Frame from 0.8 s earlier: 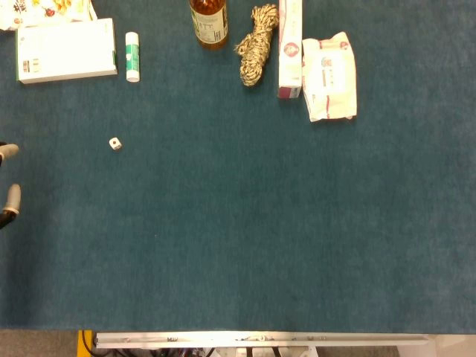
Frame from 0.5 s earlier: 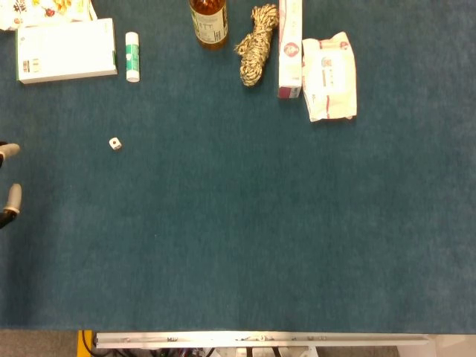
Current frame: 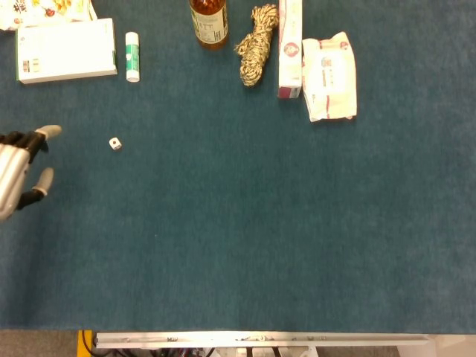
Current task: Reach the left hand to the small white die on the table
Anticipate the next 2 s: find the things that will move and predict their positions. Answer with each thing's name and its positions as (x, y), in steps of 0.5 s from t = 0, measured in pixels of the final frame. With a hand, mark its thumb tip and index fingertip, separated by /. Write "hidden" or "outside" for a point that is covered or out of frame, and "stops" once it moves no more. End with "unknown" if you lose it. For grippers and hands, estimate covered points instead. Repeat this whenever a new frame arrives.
small white die: (115, 144) (115, 144) (115, 144) (115, 144) (127, 141)
left robot hand: (49, 170)/(59, 129) (70, 160)/(91, 135) (77, 170)/(96, 148) (85, 168)/(103, 148) (102, 163)/(121, 144)

